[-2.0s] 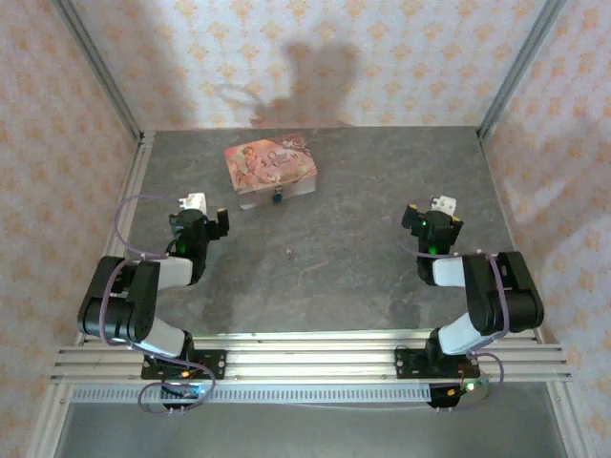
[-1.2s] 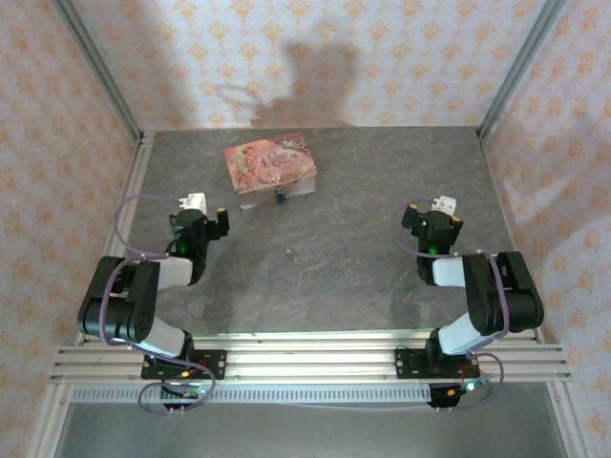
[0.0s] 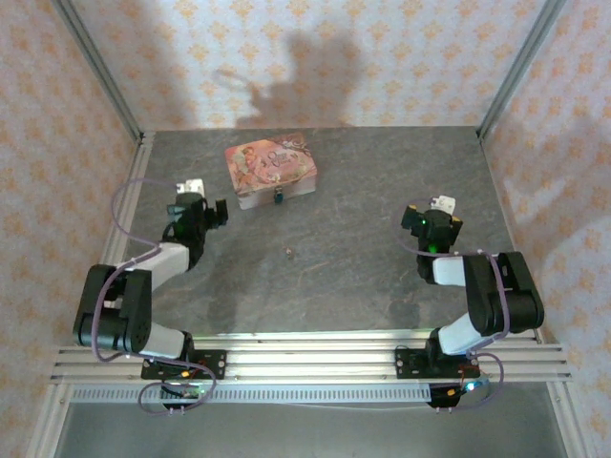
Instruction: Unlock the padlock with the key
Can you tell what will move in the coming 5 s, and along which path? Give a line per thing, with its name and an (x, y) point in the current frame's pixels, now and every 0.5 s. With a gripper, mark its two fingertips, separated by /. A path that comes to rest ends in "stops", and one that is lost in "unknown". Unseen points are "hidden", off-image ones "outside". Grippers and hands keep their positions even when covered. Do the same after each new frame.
pink illustrated box: (271, 170) (272, 170) (272, 170) (284, 173) (313, 185) (326, 193) stops
small blue padlock: (279, 196) (280, 196) (280, 196) (289, 198) (314, 212) (326, 222) stops
robot's left gripper: (183, 205)/(217, 202) (205, 174)/(229, 162) (225, 186)/(246, 172) (245, 191)/(263, 182) (280, 203)/(299, 198) (263, 200)/(288, 195) (262, 256)/(276, 250) (280, 254)/(288, 250) stops
robot's right gripper: (416, 208)/(448, 217) (386, 130)/(413, 144) (304, 150)/(329, 159) (308, 153)/(317, 156) (351, 175)/(362, 179) (357, 180)/(375, 189) (359, 222)/(377, 230) (359, 236)/(377, 244) stops

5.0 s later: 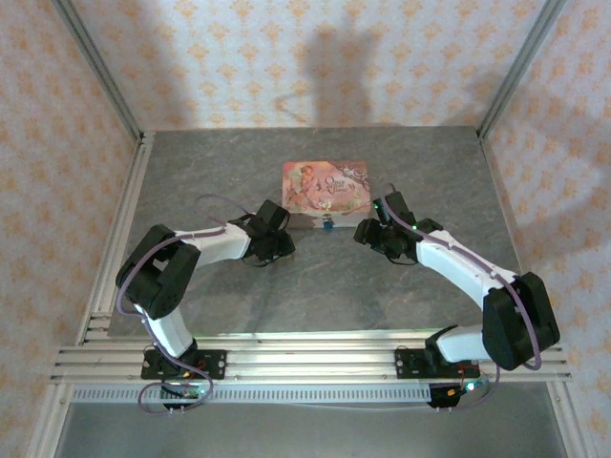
small metal keys: (289, 253) (290, 255) (290, 257) hidden (306, 252) (307, 251) (307, 251) (307, 251) (307, 251) hidden hidden
robot's left gripper: (285, 252)/(291, 249) (285, 252)/(291, 249) (286, 251)/(290, 250) (294, 248)/(295, 247) (304, 247)/(305, 247) (301, 247)/(302, 247) (277, 248)/(281, 247) (261, 259)/(268, 257) (257, 264)/(264, 263) (257, 265)/(264, 263) (249, 262)/(259, 261)
robot's right gripper: (361, 235)/(380, 243) (361, 235)/(380, 243) (362, 236)/(381, 244) (363, 236)/(382, 245) (364, 236)/(383, 245) (364, 238)/(383, 246) (320, 250)/(339, 251) (307, 248)/(321, 246) (306, 249)/(317, 246) (309, 248)/(309, 248) (312, 254)/(312, 254)

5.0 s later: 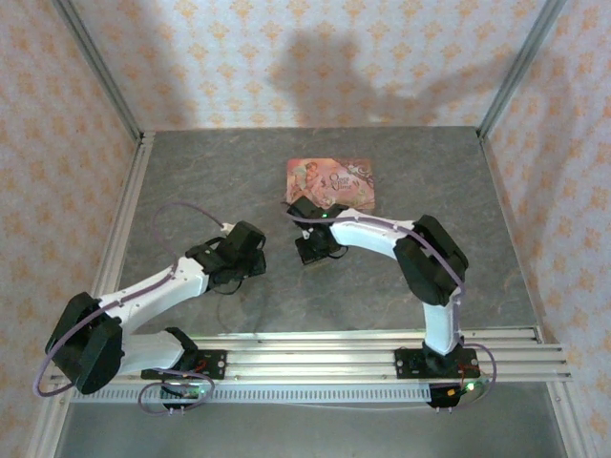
robot's left gripper: (250, 262)/(259, 261) (252, 262)/(263, 257) (273, 241)/(282, 235) (289, 230)/(295, 225) (297, 226)/(302, 223) (304, 220)/(304, 219) (300, 213)/(300, 213) (313, 225)/(313, 225) (316, 232)/(316, 232) (319, 231)/(319, 231) (321, 224)/(321, 224)
robot's right gripper: (312, 254)/(312, 254) (310, 252)/(311, 252) (306, 236)/(307, 236) (307, 233)/(308, 233) (308, 232)/(308, 232) (308, 232)/(309, 232) (318, 235)/(328, 231) (318, 242)/(322, 238) stops

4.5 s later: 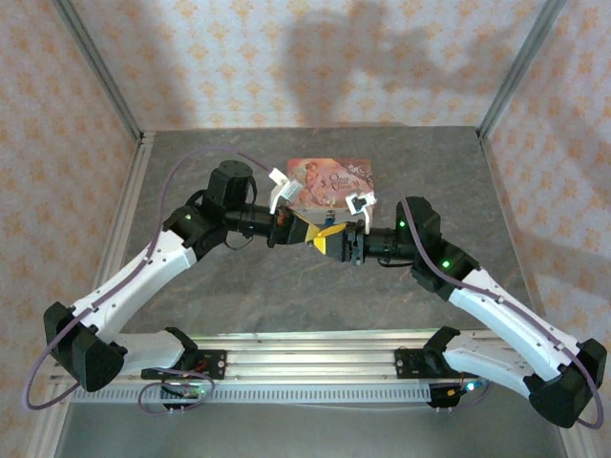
small metal keys: (311, 239) (313, 237) (314, 234) (313, 234) (312, 237) (310, 231) (308, 223) (308, 218) (308, 213) (308, 213) (306, 224)
robot's left gripper: (319, 231)/(319, 231) (321, 225)/(321, 225) (321, 224)/(321, 224) (321, 223)/(321, 223) (321, 226)/(321, 226) (313, 219)/(319, 226) (297, 218)/(301, 220) (301, 210)/(303, 211) (305, 213)/(306, 214) (306, 215)/(306, 215) (303, 219)/(303, 219)
robot's right gripper: (315, 242)/(318, 238) (317, 245)/(320, 240) (316, 243)/(319, 239) (314, 240)/(316, 238) (313, 237)/(314, 236) (314, 232)/(314, 232) (313, 220)/(313, 220) (310, 216)/(310, 216) (310, 215)/(310, 215) (311, 216)/(311, 216) (314, 223)/(319, 222)

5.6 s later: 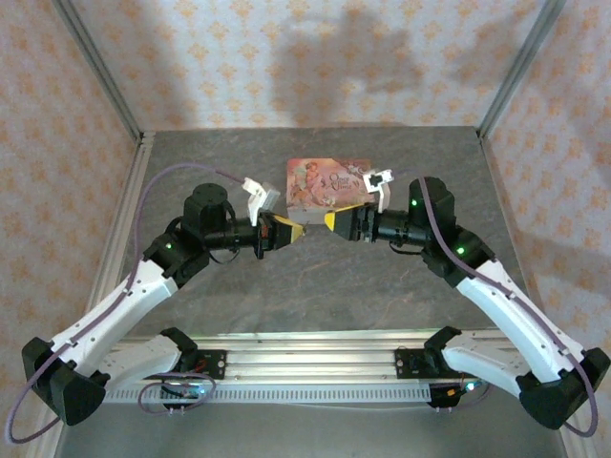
robot's left gripper: (301, 229)/(301, 229) (308, 237)/(308, 237) (309, 237)/(309, 237) (309, 234)/(309, 234) (309, 228)/(309, 228) (299, 219)/(306, 222) (307, 220)/(311, 220) (311, 221)/(315, 221) (315, 222)/(316, 222) (314, 222)/(314, 222) (295, 241)/(296, 241)
robot's right gripper: (327, 218)/(337, 214) (314, 225)/(319, 223) (312, 228)/(313, 228) (314, 226)/(314, 226) (315, 222)/(316, 222) (320, 219)/(320, 219) (319, 216)/(319, 216) (319, 211)/(319, 211) (320, 211)/(320, 211) (321, 211)/(321, 211) (330, 216)/(348, 221)

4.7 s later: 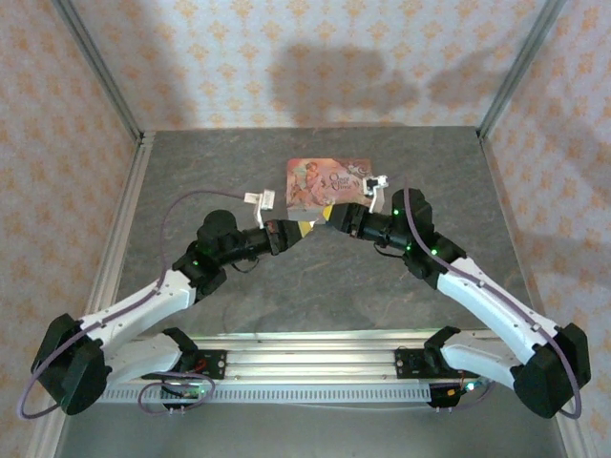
pink illustrated box: (330, 191) (330, 191) (330, 191) (328, 186) (328, 182) (327, 179) (325, 183) (324, 194) (322, 198) stops
small metal keys: (312, 225) (298, 241) (285, 257) (285, 257) (285, 257) (286, 258) (285, 260) (291, 260) (297, 242) (302, 228) (306, 225)
robot's left gripper: (309, 226)/(309, 226) (290, 251)/(290, 251) (284, 255)/(284, 255) (283, 256)/(283, 256) (283, 256)/(283, 256) (283, 256)/(283, 256) (283, 260)/(283, 260) (288, 260)/(288, 260) (292, 243)/(292, 243) (298, 229)/(298, 229) (303, 228)/(303, 228)
robot's right gripper: (325, 211)/(333, 213) (325, 229)/(344, 231) (325, 225)/(340, 225) (321, 211)/(334, 212) (320, 209)/(334, 210) (325, 205)/(329, 205) (323, 213)/(326, 212) (319, 223)/(322, 223) (320, 216)/(322, 217) stops

